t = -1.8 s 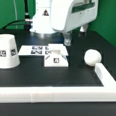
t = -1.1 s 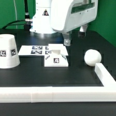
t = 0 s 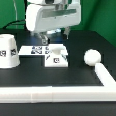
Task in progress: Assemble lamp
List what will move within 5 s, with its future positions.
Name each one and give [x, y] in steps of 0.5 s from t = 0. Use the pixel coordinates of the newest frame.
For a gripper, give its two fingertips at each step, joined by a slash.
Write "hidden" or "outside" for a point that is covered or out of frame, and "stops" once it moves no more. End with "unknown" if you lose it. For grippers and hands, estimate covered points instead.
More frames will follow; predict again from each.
white lamp base: [56, 57] [56, 57] [56, 57] [56, 57] [57, 57] [57, 57] [58, 58] [66, 64] [79, 73] [88, 78] [91, 79]
gripper: [48, 44]/[63, 40] [47, 44]/[66, 42] [48, 44]/[68, 44] [47, 45]/[67, 44] [46, 50]/[66, 50] [49, 50]/[64, 50] [49, 50]/[64, 50] [57, 57]/[73, 56] [72, 66]/[90, 64] [79, 72]/[98, 70] [82, 74]/[103, 72]

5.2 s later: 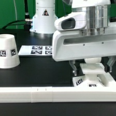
white lamp bulb: [93, 58] [93, 58] [93, 58] [93, 58] [93, 58] [93, 58] [93, 58] [93, 58] [93, 58] [93, 58] [92, 54]
gripper: [80, 75]/[105, 72] [76, 60]/[101, 58] [79, 50]/[102, 48] [81, 51]/[104, 49] [85, 52]/[107, 50] [85, 52]/[106, 50] [84, 52]/[105, 50] [82, 55]/[102, 54] [83, 60]/[102, 59] [83, 60]/[102, 59] [84, 60]/[100, 58]

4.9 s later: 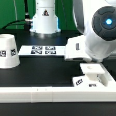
white lamp bulb: [93, 58] [91, 40] [90, 36] [87, 27] [85, 29] [92, 28] [92, 31] [96, 34] [95, 39] [93, 43] [94, 44]
gripper: [84, 60]/[100, 59] [82, 44]/[99, 40] [81, 44]/[99, 39] [78, 32]/[98, 27] [76, 32]/[96, 28] [82, 28]/[103, 26] [81, 29]/[102, 28] [86, 32]/[108, 30] [87, 38]/[108, 36] [85, 41]/[106, 39] [86, 42]/[106, 40]

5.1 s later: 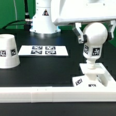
white lamp bulb: [94, 44] [94, 47] [93, 51] [93, 51] [93, 51] [93, 51] [94, 51] stops
gripper: [86, 42]/[106, 40] [86, 46]/[106, 44] [85, 50]/[105, 47] [85, 49]/[105, 47] [83, 42]/[108, 40] [83, 33]/[109, 31] [86, 39]/[110, 36] [81, 43]/[105, 38] [83, 46]/[105, 42] [85, 46]/[103, 43] [83, 47]/[106, 44]

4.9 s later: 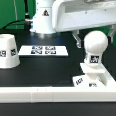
gripper: [84, 47]/[106, 43] [82, 46]/[105, 44] [85, 45]/[105, 45] [89, 45]/[104, 46] [92, 44]/[106, 46] [85, 45]/[108, 45] [82, 47]/[109, 44] [82, 47]/[109, 43] [84, 47]/[105, 43] [86, 48]/[101, 43] [93, 47]/[96, 43]

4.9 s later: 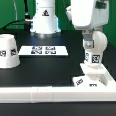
white lamp base: [92, 80] [92, 80] [92, 80] [92, 80] [92, 80] [91, 78] [91, 77] [91, 77] [92, 78] stops
gripper: [91, 47]/[96, 43] [99, 49]/[93, 45] [102, 50]/[87, 45] [100, 49]/[88, 46] [94, 50]/[91, 46] [90, 49]/[100, 46] [86, 49]/[103, 47] [81, 48]/[103, 47] [84, 48]/[107, 49] [88, 48]/[107, 50] [90, 48]/[105, 51]

